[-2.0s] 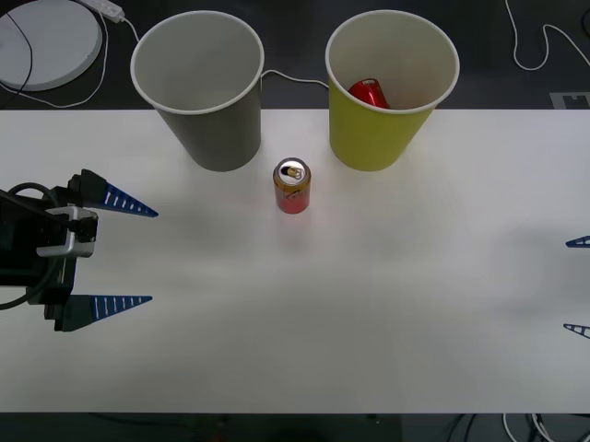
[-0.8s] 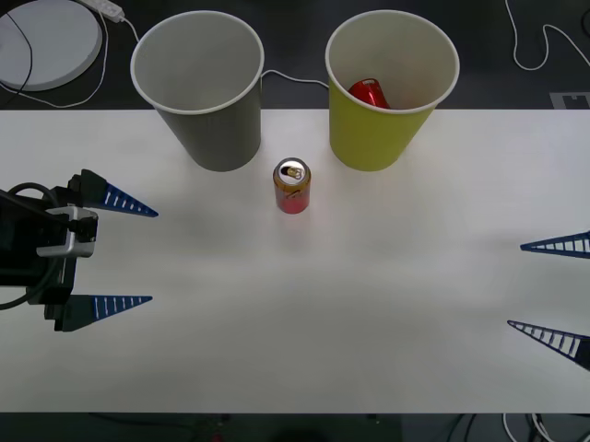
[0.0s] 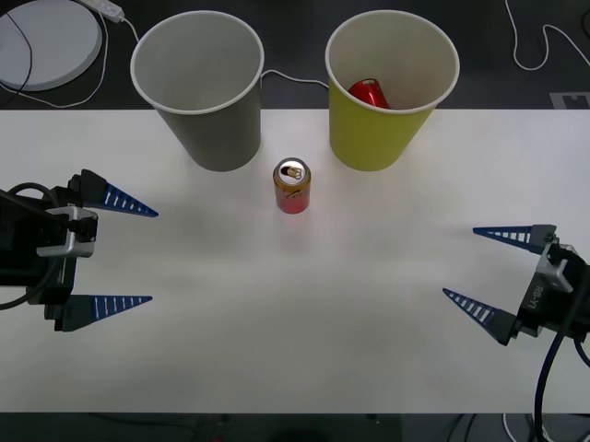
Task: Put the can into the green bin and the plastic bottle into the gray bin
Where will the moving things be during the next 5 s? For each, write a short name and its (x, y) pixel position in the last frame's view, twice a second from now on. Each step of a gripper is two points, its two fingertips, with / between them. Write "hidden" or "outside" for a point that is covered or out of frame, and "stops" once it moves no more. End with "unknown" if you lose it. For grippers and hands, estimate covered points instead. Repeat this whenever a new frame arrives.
robot's right gripper: (447, 292)/(474, 234) (437, 287)/(467, 232) (417, 280)/(449, 231) (382, 265)/(417, 224) (351, 255)/(389, 219) (327, 245)/(368, 214) (300, 229)/(345, 202) (281, 219)/(325, 192) (271, 206)/(315, 181) (265, 197)/(309, 172) (272, 191)/(300, 175)

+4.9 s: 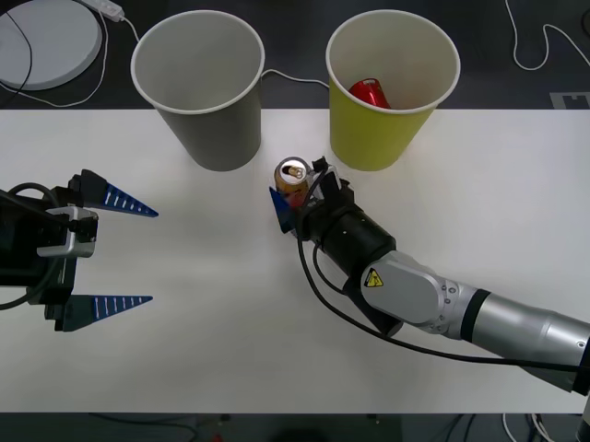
red and gold soda can: (293, 185) (295, 183) (305, 194) (350, 206) (418, 205) (510, 194) (574, 152) (588, 71) (522, 31) (472, 30) (436, 53)
robot's right gripper: (269, 192)/(302, 173) (281, 187)/(291, 181) (287, 195)/(297, 188) (323, 215)/(331, 206) (394, 214)/(401, 205) (481, 208)/(489, 200) (547, 166)/(557, 160) (573, 92)/(584, 87) (513, 38)/(525, 31) (425, 37)/(435, 30) (398, 43)/(409, 33)

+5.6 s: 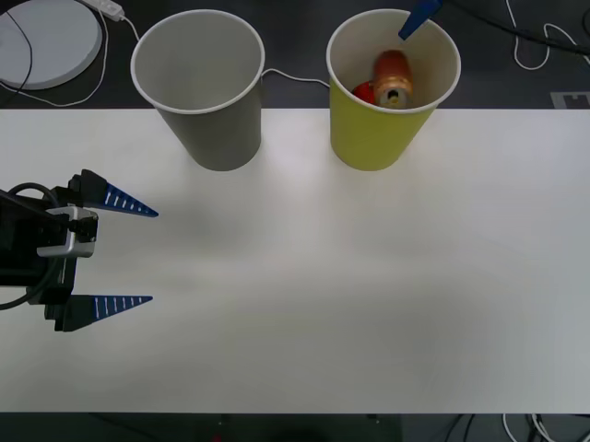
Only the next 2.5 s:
red and gold soda can: (393, 80) (396, 85) (400, 90) stops
robot's right gripper: (402, 37)/outside (451, 37)/outside (511, 111)/(521, 35) (555, 208)/(549, 125) (572, 267)/(559, 184) (571, 296)/(559, 213)

